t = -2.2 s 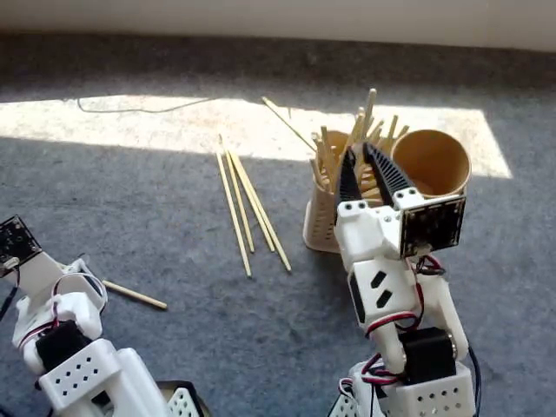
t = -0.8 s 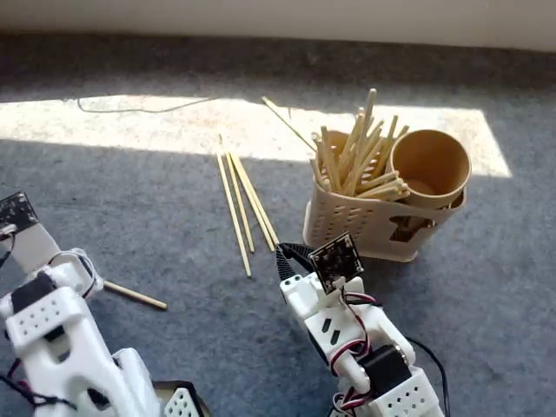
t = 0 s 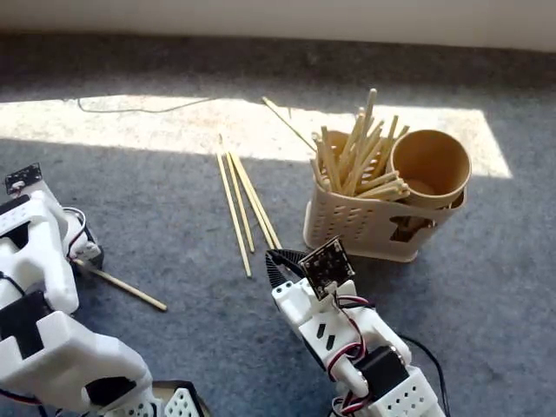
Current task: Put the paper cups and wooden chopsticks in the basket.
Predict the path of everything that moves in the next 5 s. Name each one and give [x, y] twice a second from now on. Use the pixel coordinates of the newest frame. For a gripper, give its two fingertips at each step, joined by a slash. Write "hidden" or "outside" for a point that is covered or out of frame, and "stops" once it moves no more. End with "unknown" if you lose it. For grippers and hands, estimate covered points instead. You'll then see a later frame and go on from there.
wooden chopstick: [98, 273] [89, 272] [89, 259] [104, 221] [125, 152] [207, 128] [289, 104] [346, 99] [358, 135] [354, 158] [353, 160]
left gripper: [63, 264]/[80, 256] [76, 255]/[83, 253] [76, 237]/[83, 235] [94, 195]/[101, 194] [119, 146]/[128, 144] [201, 122]/[213, 123] [283, 98]/[298, 101] [340, 96]/[354, 100] [356, 107]/[374, 115] [299, 98]/[322, 108] [234, 110]/[258, 117]
right gripper: [266, 253]/[270, 250] [265, 254]/[269, 251] [265, 255]/[269, 252] [260, 268]/[264, 266] [252, 272]/[256, 268] [249, 283]/[254, 279] [247, 294]/[251, 290] stops

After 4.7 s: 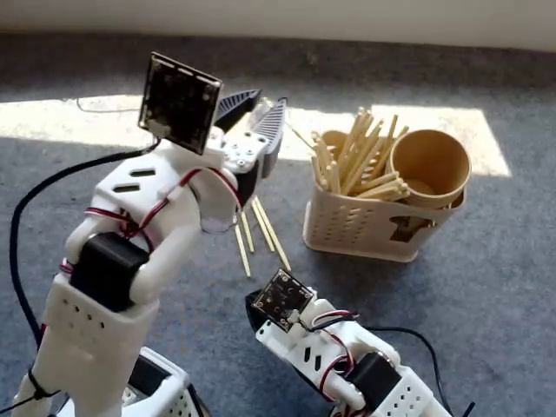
wooden chopstick: [233, 214] [233, 214] [233, 214] [233, 214] [233, 214] [233, 214] [223, 215] [213, 218] [208, 224] [203, 231] [199, 224]
left gripper: [261, 90]/[285, 99] [216, 123]/[240, 128] [172, 156]/[195, 158] [166, 171]/[188, 172] [186, 174]/[206, 175] [202, 176]/[221, 178] [210, 177]/[222, 178] [213, 178]/[220, 179] [209, 182]/[216, 183] [203, 184]/[210, 185] [197, 176]/[204, 177]

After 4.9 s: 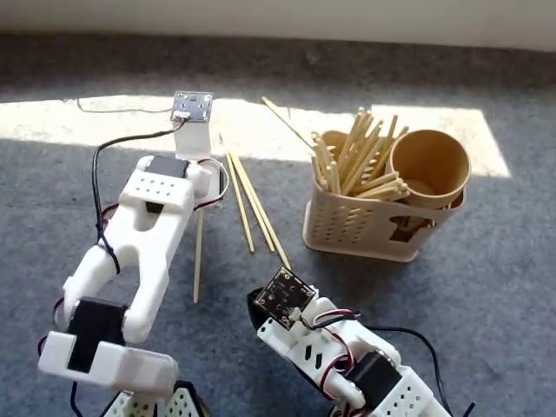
wooden chopstick: [353, 160] [353, 160] [353, 160] [353, 160] [353, 160] [353, 160] [353, 160] [353, 160] [353, 160] [353, 161] [352, 171]
wooden chopstick: [200, 230] [195, 202] [208, 167] [250, 134] [292, 101] [334, 68] [329, 121] [327, 142] [326, 142] [329, 146] [332, 154]
left gripper: [199, 181]/[206, 182] [191, 159]/[199, 160] [202, 136]/[211, 136] [244, 107]/[254, 107] [286, 77]/[297, 78] [328, 47]/[341, 49] [336, 61]/[349, 65] [338, 70]/[351, 75] [296, 38]/[309, 41] [301, 44]/[313, 47] [313, 55]/[324, 58]

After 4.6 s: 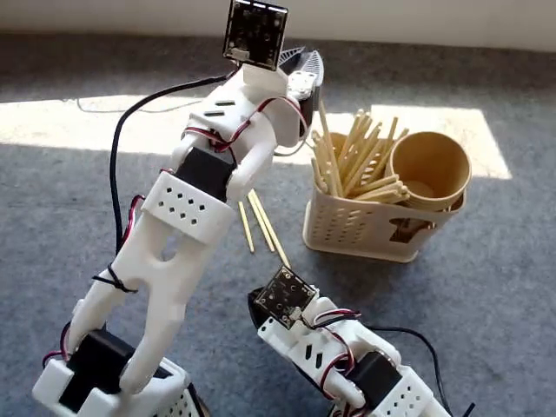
wooden chopstick: [353, 162] [352, 174] [352, 186] [353, 169] [353, 157] stops
wooden chopstick: [329, 147] [333, 156] [337, 165] [335, 163] [331, 168] [330, 175] stops
wooden chopstick: [238, 195] [238, 195] [238, 195] [238, 195] [238, 195] [238, 195] [238, 195] [238, 195] [232, 197] [216, 200] [197, 200]
beige perforated basket: [382, 201] [382, 207] [381, 214] [382, 203] stops
left gripper: [305, 48]/[316, 50] [315, 57]/[326, 60] [325, 67]/[335, 70] [327, 50]/[338, 53] [305, 39]/[317, 42] [235, 72]/[246, 73] [184, 118]/[194, 119] [202, 152]/[213, 153] [213, 169]/[224, 170] [204, 173]/[214, 175] [194, 172]/[201, 173]
right gripper: [248, 295]/[253, 291] [249, 293]/[254, 289] [250, 291]/[254, 287] [250, 290]/[255, 286] [250, 289]/[255, 286] [250, 289]/[255, 286] [253, 287]/[257, 284] [256, 284]/[261, 281] stops

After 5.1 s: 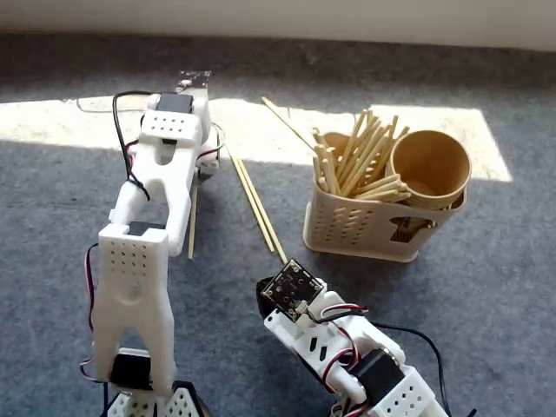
wooden chopstick: [194, 200] [191, 201] [187, 203] [189, 156] [213, 113] [253, 90] [297, 78] [333, 88] [366, 120] [384, 160] [384, 160]
left gripper: [192, 172]/[199, 173] [188, 170]/[195, 171] [185, 167]/[192, 168] [185, 140]/[193, 140] [208, 111]/[218, 111] [248, 86]/[260, 88] [291, 71]/[303, 75] [328, 84]/[339, 88] [345, 103]/[362, 109] [338, 120]/[362, 129] [308, 123]/[332, 131]

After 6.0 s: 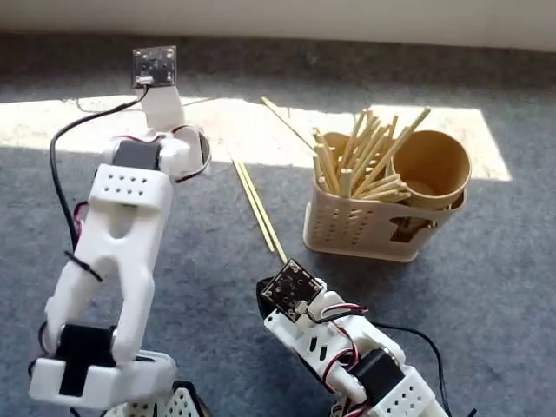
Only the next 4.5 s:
wooden chopstick: [249, 196] [249, 196] [249, 196] [249, 196] [248, 197] [228, 201] [207, 199] [198, 194] [192, 196] [190, 199]
left gripper: [170, 139]/[191, 139] [189, 150]/[208, 151] [207, 161]/[225, 163] [222, 170]/[239, 173] [226, 169]/[240, 172] [220, 170]/[228, 172] [205, 168]/[212, 169] [195, 163]/[202, 164] [190, 164]/[197, 165] [186, 161]/[193, 162]
right gripper: [256, 284]/[261, 281] [256, 284]/[261, 281] [256, 284]/[261, 281] [256, 284]/[261, 281] [256, 284]/[261, 281] [256, 284]/[261, 281] [256, 284]/[261, 281] [256, 284]/[261, 281] [256, 284]/[261, 281] [250, 298]/[254, 295]

